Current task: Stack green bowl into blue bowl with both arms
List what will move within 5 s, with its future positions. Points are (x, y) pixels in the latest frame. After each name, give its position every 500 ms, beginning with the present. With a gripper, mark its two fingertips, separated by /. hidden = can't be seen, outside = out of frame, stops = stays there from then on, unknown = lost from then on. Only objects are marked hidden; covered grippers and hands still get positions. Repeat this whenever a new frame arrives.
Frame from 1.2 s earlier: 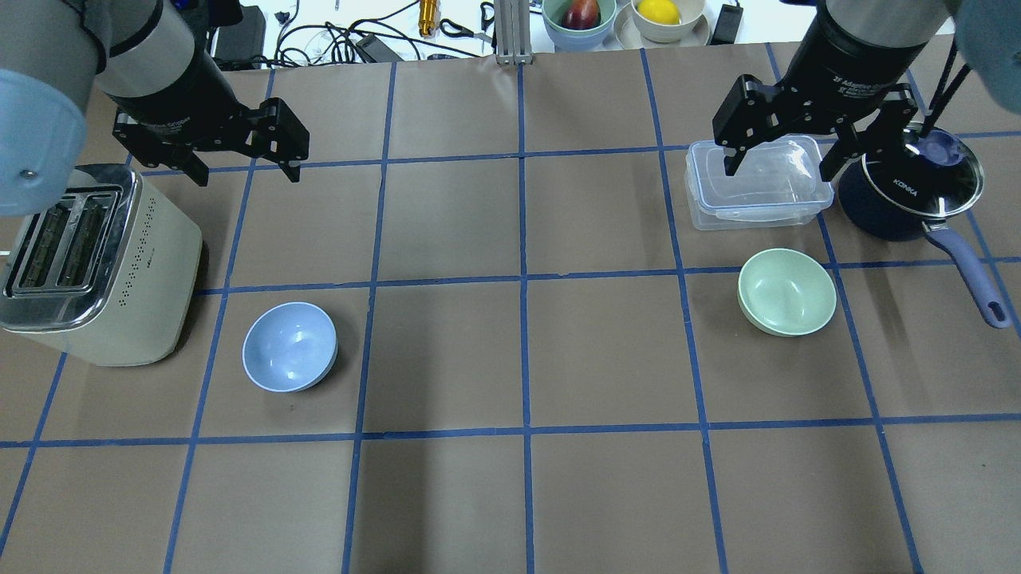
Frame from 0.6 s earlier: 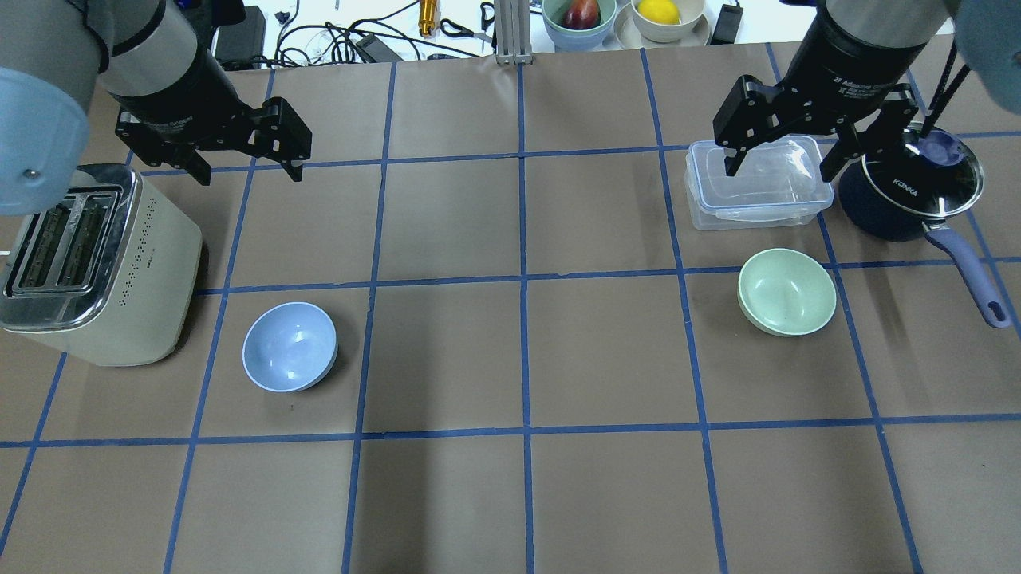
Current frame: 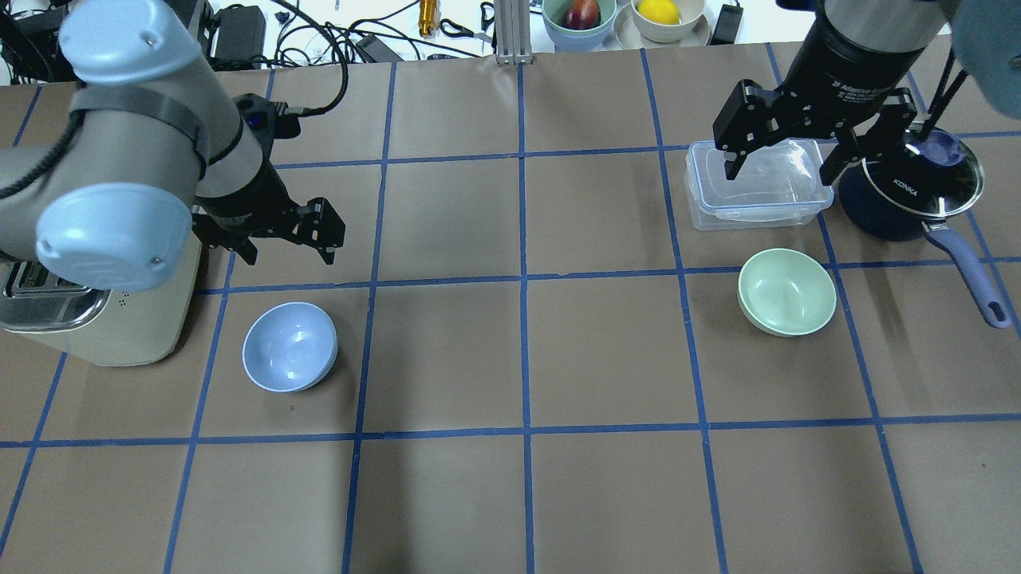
blue bowl: (290, 348) (290, 347) (291, 342) (292, 338) (342, 294) (444, 282) (512, 282) (518, 279) stops
green bowl: (786, 292) (786, 292) (786, 292) (786, 292) (786, 292) (785, 292) (783, 291) (788, 277) (771, 238) (670, 200) (579, 219)
robot's left gripper: (255, 256)/(326, 255) (299, 333)/(360, 332) (320, 354)/(361, 354) (337, 346)/(342, 346) (383, 286)/(386, 286) (510, 276)/(513, 275) (553, 269)/(555, 269) (515, 243)/(550, 235) (394, 184)/(462, 177) (256, 163)/(334, 163) (193, 149)/(275, 149)
robot's right gripper: (730, 171)/(817, 176) (733, 168)/(821, 174) (754, 163)/(841, 171) (831, 202)/(908, 212) (814, 266)/(879, 274) (793, 290)/(845, 299) (807, 301)/(820, 304) (825, 282)/(829, 283) (818, 233)/(821, 234) (714, 217)/(718, 218) (574, 242)/(577, 244)

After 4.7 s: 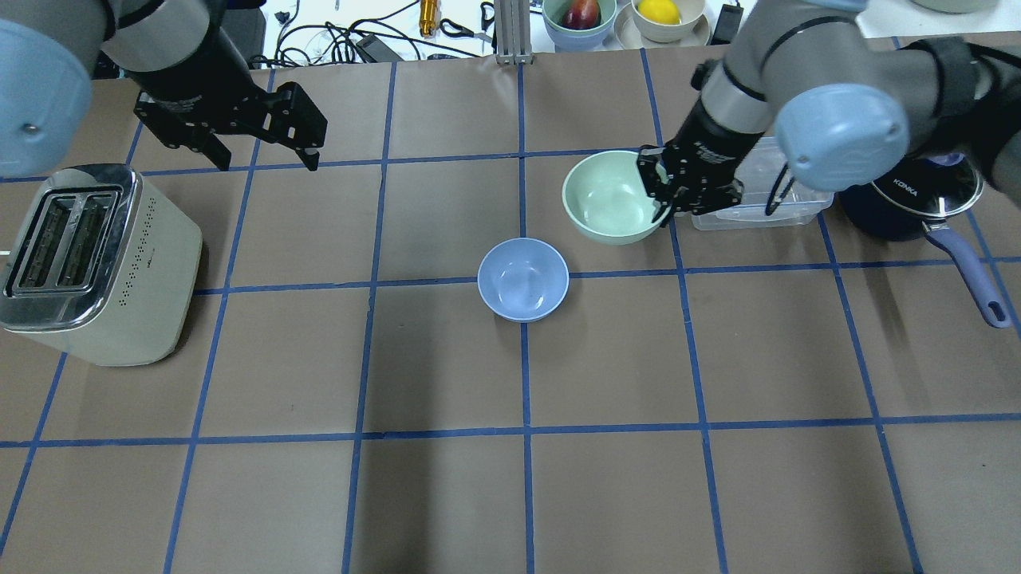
green bowl: (614, 198) (556, 233) (514, 260) (520, 265) (523, 274) stops
robot's left gripper: (231, 163)/(312, 163) (172, 144)/(255, 145) (170, 150)/(253, 146) (177, 152)/(259, 147) (185, 155)/(268, 146) (193, 158)/(275, 149) (196, 161)/(278, 152) (200, 166)/(281, 157) (214, 169)/(296, 162) stops
robot's right gripper: (654, 219)/(657, 221) (553, 260)/(556, 261) (552, 277)/(555, 279) (557, 279)/(561, 280) (547, 267)/(572, 278) (549, 219)/(608, 242) (630, 185)/(696, 200) (717, 195)/(794, 197) (743, 188)/(828, 188) (734, 191)/(820, 188) (730, 192)/(815, 189)

